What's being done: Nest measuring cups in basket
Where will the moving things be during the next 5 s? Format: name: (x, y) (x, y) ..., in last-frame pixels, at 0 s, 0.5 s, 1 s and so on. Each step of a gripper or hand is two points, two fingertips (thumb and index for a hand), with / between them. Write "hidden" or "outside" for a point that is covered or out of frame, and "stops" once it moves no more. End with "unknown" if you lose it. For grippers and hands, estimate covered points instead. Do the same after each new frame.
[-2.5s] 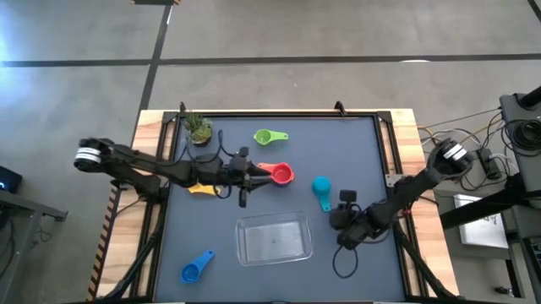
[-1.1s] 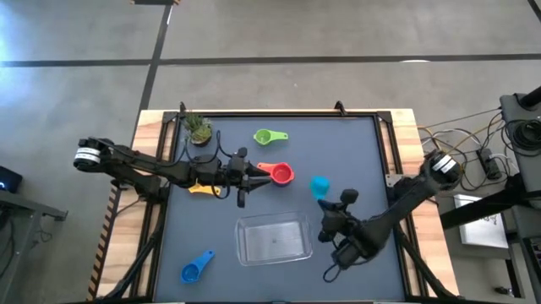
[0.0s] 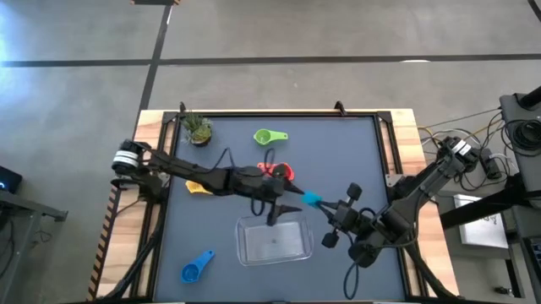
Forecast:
teal measuring cup: (316, 201) (312, 207) (318, 205) (333, 208) (332, 206) (332, 203) (331, 199) (342, 195) (330, 199) (308, 214) (289, 202)
robot's left gripper: (304, 195)/(303, 209) (312, 202)/(310, 211) (309, 208)/(309, 208) (308, 206)/(308, 206) (308, 206)/(308, 206) (307, 206)/(307, 206) (307, 204)/(307, 204) (271, 184)/(271, 184) (277, 179)/(276, 189) (286, 181)/(283, 196) (284, 184)/(280, 200)
robot's right gripper: (316, 202)/(316, 202) (311, 202)/(311, 202) (311, 198)/(311, 198) (335, 198)/(337, 193) (347, 208)/(350, 201) (347, 210)/(349, 206) (338, 201)/(338, 201) (349, 198)/(349, 198) (344, 193)/(344, 193) (316, 231)/(316, 231) (293, 191)/(293, 191)

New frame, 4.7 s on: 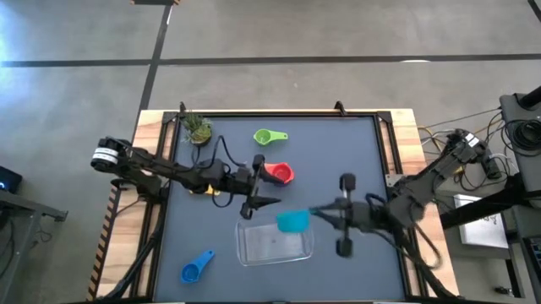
teal measuring cup: (298, 220) (283, 190) (279, 188) (278, 189) (276, 179) (273, 167) (275, 168) (277, 172) stops
robot's left gripper: (285, 184)/(281, 200) (284, 181)/(281, 197) (284, 178)/(282, 194) (283, 184)/(283, 186) (281, 174)/(281, 175) (265, 158)/(265, 158) (271, 160)/(271, 160) (271, 162)/(272, 168) (263, 160)/(269, 171) (258, 167)/(263, 178) (253, 165)/(256, 170)
robot's right gripper: (307, 209)/(307, 209) (292, 187)/(292, 187) (286, 187)/(286, 187) (282, 187)/(282, 187) (292, 193)/(293, 186) (312, 193)/(315, 181) (308, 199)/(311, 187) stops

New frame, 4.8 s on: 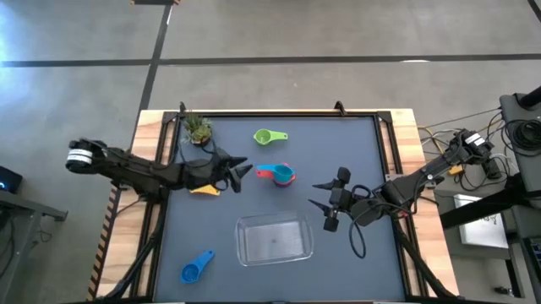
robot's left gripper: (248, 160)/(253, 166) (264, 166)/(268, 172) (274, 173)/(277, 180) (279, 180)/(282, 187) (277, 173)/(279, 180) (252, 163)/(253, 172) (239, 158)/(239, 167) (248, 152)/(248, 160) (261, 151)/(263, 159) (237, 150)/(239, 158) (218, 153)/(219, 160)
robot's right gripper: (309, 199)/(312, 187) (309, 199)/(313, 187) (311, 199)/(314, 187) (310, 199)/(314, 187) (310, 197)/(314, 186) (308, 188)/(312, 177) (307, 185)/(312, 174) (296, 181)/(300, 170) (290, 173)/(294, 163) (288, 161)/(292, 152) (291, 158)/(295, 148)

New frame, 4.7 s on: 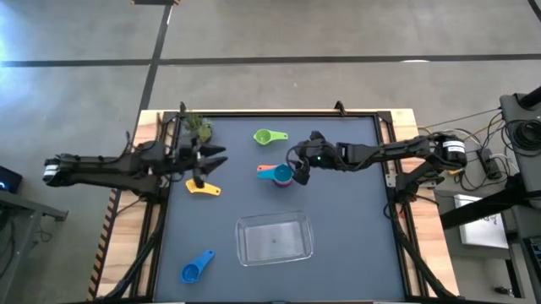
robot's left gripper: (225, 149)/(226, 157) (217, 151)/(219, 159) (218, 147)/(220, 155) (211, 140)/(214, 148) (211, 141)/(215, 149) (214, 143)/(217, 151) (218, 145)/(222, 153) stops
robot's right gripper: (290, 160)/(294, 151) (290, 152)/(293, 143) (291, 145)/(294, 136) (286, 140)/(288, 131) (276, 138)/(278, 130) (277, 139)/(279, 131) (278, 138)/(279, 129) (277, 140)/(279, 130) (277, 138)/(278, 131) (278, 136)/(279, 131) (269, 148)/(269, 140)

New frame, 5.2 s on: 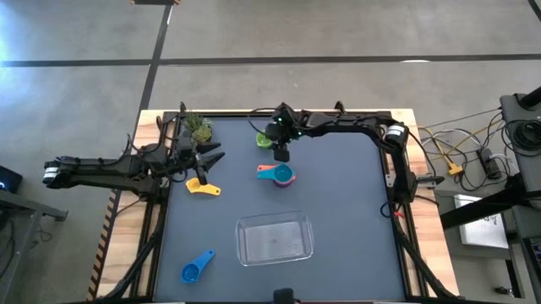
teal measuring cup: (278, 173) (278, 173) (277, 171) (277, 167) (276, 164) (276, 164) (265, 175) (267, 177) stops
red measuring cup: (280, 174) (280, 174) (279, 172) (279, 170) (277, 167) (277, 167) (268, 176) (269, 178) stops
purple measuring cup: (281, 177) (281, 177) (281, 176) (280, 175) (277, 171) (277, 171) (269, 179) (270, 181) stops
human hand: outside (296, 302)/(293, 299) (297, 302)/(294, 298) (297, 302)/(295, 297) (298, 302)/(296, 299) outside outside outside (301, 302)/(296, 295) (303, 302)/(297, 288) (304, 300)/(296, 283)
robot's right gripper: (268, 147)/(268, 139) (267, 151)/(267, 143) (268, 147)/(268, 140) (268, 145)/(268, 138) (270, 147)/(270, 141) (269, 148)/(269, 142) (268, 162)/(268, 155) (273, 149)/(273, 143) (276, 148)/(274, 141) (275, 140)/(273, 134) (274, 137)/(273, 131)

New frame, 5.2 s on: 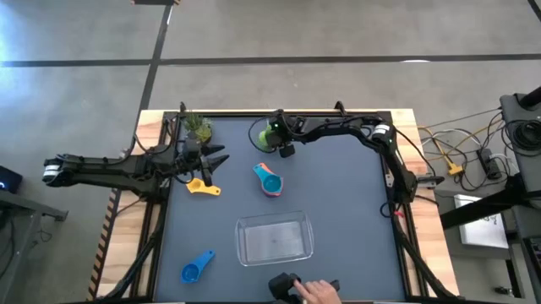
green measuring cup: (268, 138) (264, 136) (260, 135) (259, 136) (259, 136) (260, 133) (263, 148) (273, 164) (282, 176) stops
human hand: (304, 300)/(295, 282) (297, 301)/(290, 287) (290, 302)/(284, 291) (285, 302)/(278, 296) (286, 302)/(280, 296) outside outside outside outside outside outside
robot's left gripper: (225, 147)/(229, 155) (225, 147)/(229, 155) (225, 147)/(229, 155) (225, 147)/(229, 155) (225, 147)/(229, 155) (225, 147)/(229, 155) (225, 146)/(229, 153) (229, 144)/(233, 151) (246, 155)/(247, 164) (261, 167)/(261, 175) (280, 176)/(279, 184)
robot's right gripper: (275, 136)/(273, 130) (272, 136)/(271, 129) (267, 141)/(265, 134) (263, 143)/(260, 137) (262, 144)/(261, 139) (264, 137)/(264, 137) (264, 151)/(264, 151) (283, 168)/(283, 168) (289, 177)/(289, 177) stops

